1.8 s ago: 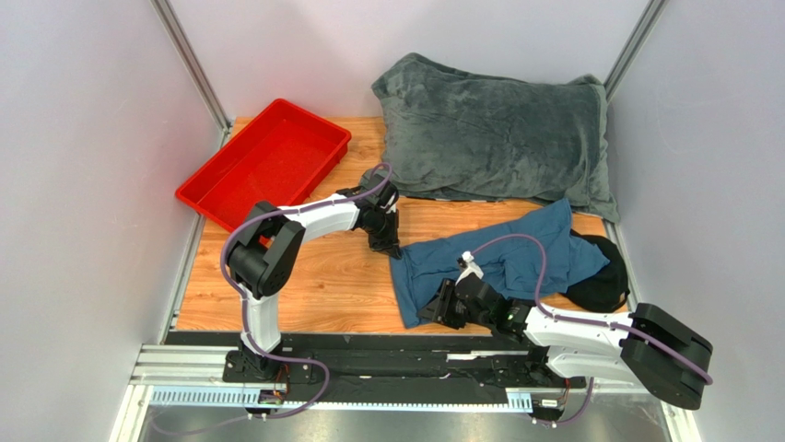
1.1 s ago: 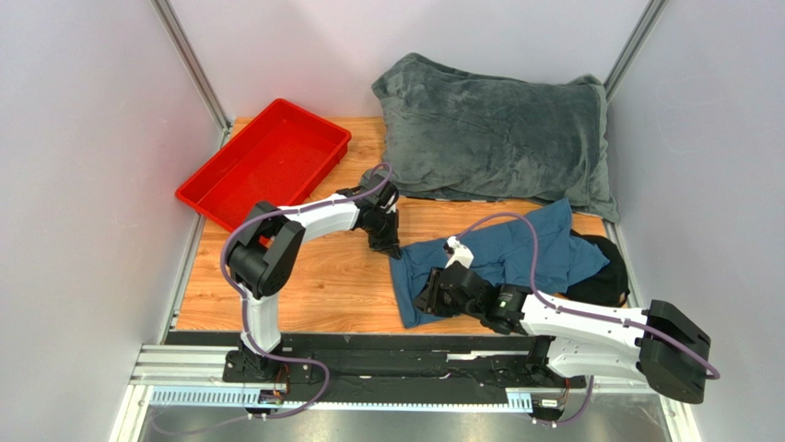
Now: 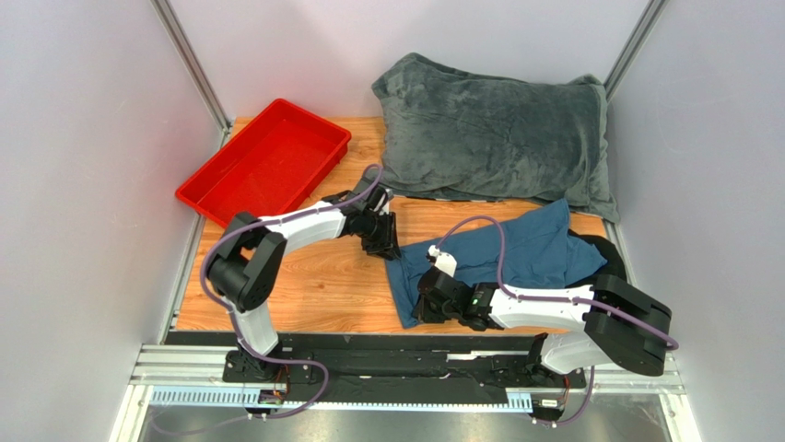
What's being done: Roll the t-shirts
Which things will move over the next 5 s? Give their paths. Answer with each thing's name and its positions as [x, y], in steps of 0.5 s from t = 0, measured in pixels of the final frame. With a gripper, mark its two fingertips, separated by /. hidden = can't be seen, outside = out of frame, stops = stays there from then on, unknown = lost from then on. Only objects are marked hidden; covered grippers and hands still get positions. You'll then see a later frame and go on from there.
robot's left gripper: [392, 258]/[400, 257] [381, 269]/[390, 267] [387, 281]/[397, 278] [393, 281]/[401, 279] [396, 282]/[396, 282] [385, 290]/[385, 290] stops
robot's right gripper: [414, 314]/[414, 314] [413, 314]/[413, 314] [412, 314]/[412, 314] [412, 314]/[412, 314] [415, 316]/[422, 315] [390, 308]/[404, 303] [371, 311]/[386, 302] [378, 311]/[392, 302] [384, 312]/[397, 304] [392, 312]/[400, 308] [396, 313]/[402, 310]

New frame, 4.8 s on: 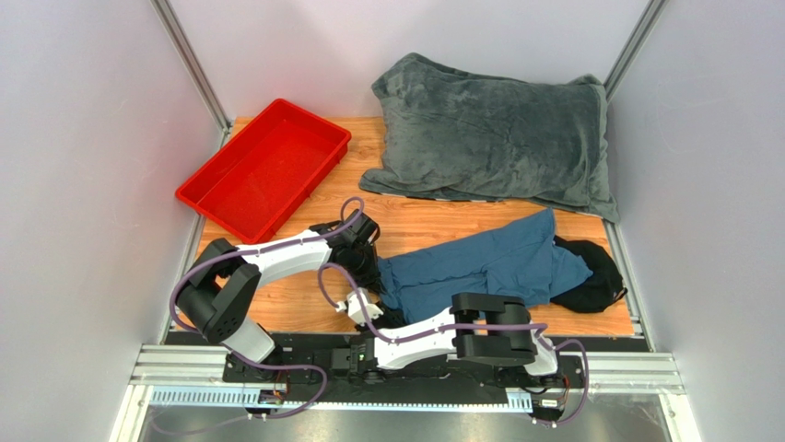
robot's left gripper: [383, 292]/[383, 292] [381, 277]/[389, 275] [386, 268]/[389, 267] [379, 277]/[386, 275] [376, 268]/[391, 268] [370, 271]/[387, 271] [373, 273]/[391, 272] [381, 273]/[386, 273] [380, 273]/[380, 273] stops

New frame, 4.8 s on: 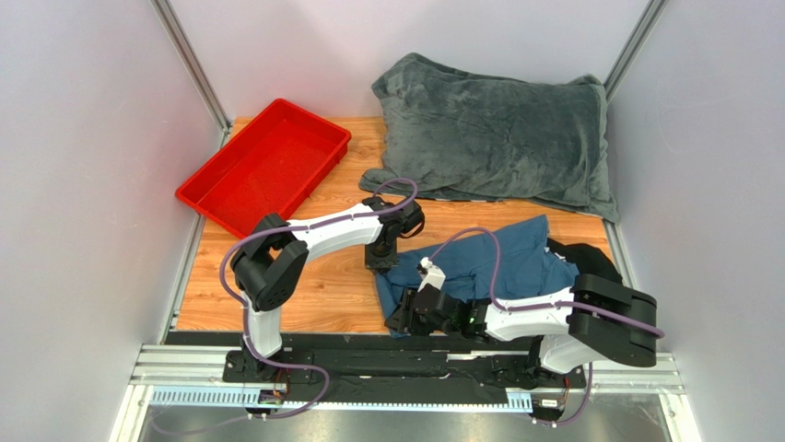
robot's left gripper: [378, 272]/[378, 272] [379, 271]/[379, 271] [378, 272]/[378, 272] [378, 273]/[382, 273] [372, 257]/[385, 257] [389, 274]/[392, 274] [397, 275]/[400, 275] stops
robot's right gripper: [386, 323]/[397, 324] [388, 305]/[405, 302] [381, 298]/[398, 293] [387, 300]/[389, 300] [400, 300]/[402, 300] [400, 301]/[401, 302] [400, 302]/[407, 305] [404, 316]/[406, 316] [412, 319]/[415, 319] [386, 300]/[399, 295] [376, 303]/[394, 294]

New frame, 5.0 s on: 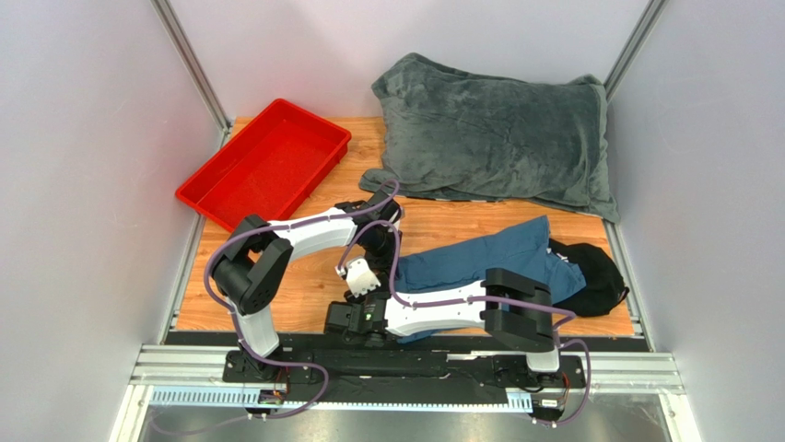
blue t-shirt: [489, 277] [490, 277] [493, 276] [495, 275] [495, 274] [492, 274] [478, 273] [463, 273] [455, 273] stops
robot's left gripper: [393, 277]/[398, 277] [393, 277]/[398, 277] [394, 276]/[399, 276] [386, 264]/[398, 264] [385, 258]/[398, 256] [396, 272]/[410, 271] [397, 267]/[397, 267] [375, 260]/[375, 260] [371, 264]/[371, 264] [370, 264]/[370, 264] [366, 262]/[378, 263]
robot's right gripper: [377, 304]/[394, 295] [391, 309]/[406, 300] [400, 309]/[409, 304] [404, 309]/[412, 307] [409, 303]/[415, 305] [410, 304]/[415, 306] [398, 297]/[404, 300] [371, 285]/[385, 288] [367, 285]/[384, 284] [364, 285]/[382, 281] [375, 286]/[378, 286]

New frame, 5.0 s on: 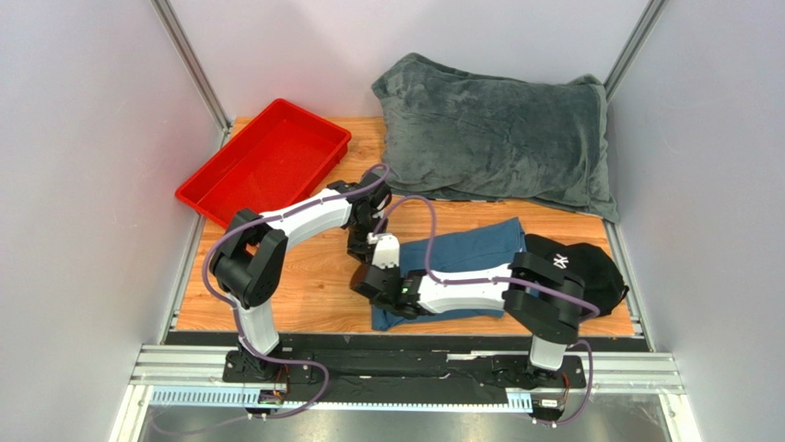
robot's left gripper: [366, 262]/[378, 263] [373, 245]/[382, 244] [385, 264]/[386, 264] stops
robot's right gripper: [375, 286]/[378, 286] [380, 285]/[382, 285] [378, 285]/[379, 286] [382, 289]/[391, 293] [384, 310]/[396, 312] [389, 319]/[396, 319] [385, 307]/[400, 305] [370, 295]/[385, 289] [367, 292]/[382, 284] [370, 297]/[388, 288] [377, 300]/[391, 294]

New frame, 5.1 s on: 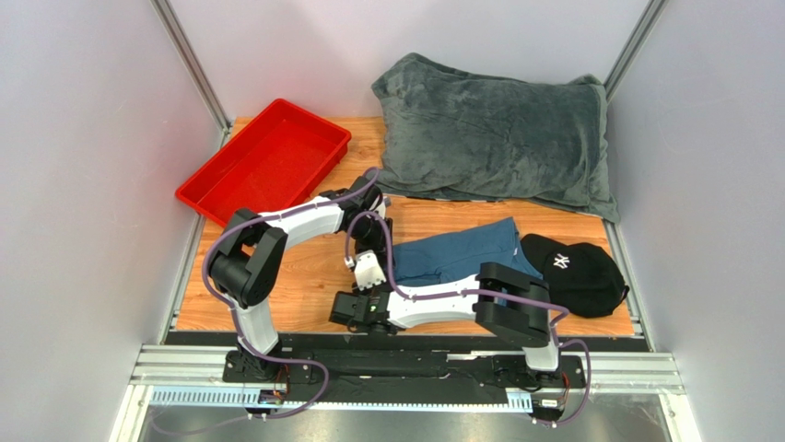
robot's left gripper: [383, 266]/[393, 265] [379, 234]/[390, 232] [376, 262]/[386, 260] [387, 267]/[397, 265] [391, 263]/[394, 263] [380, 266]/[397, 265] [387, 268]/[397, 267] [384, 272]/[384, 272] stops
robot's right gripper: [380, 300]/[392, 295] [390, 298]/[400, 297] [391, 292]/[397, 295] [391, 293]/[394, 297] [393, 292]/[398, 297] [395, 294]/[398, 297] [395, 295]/[398, 297] [386, 289]/[399, 293] [368, 294]/[388, 289] [379, 295]/[398, 288] [377, 302]/[391, 295]

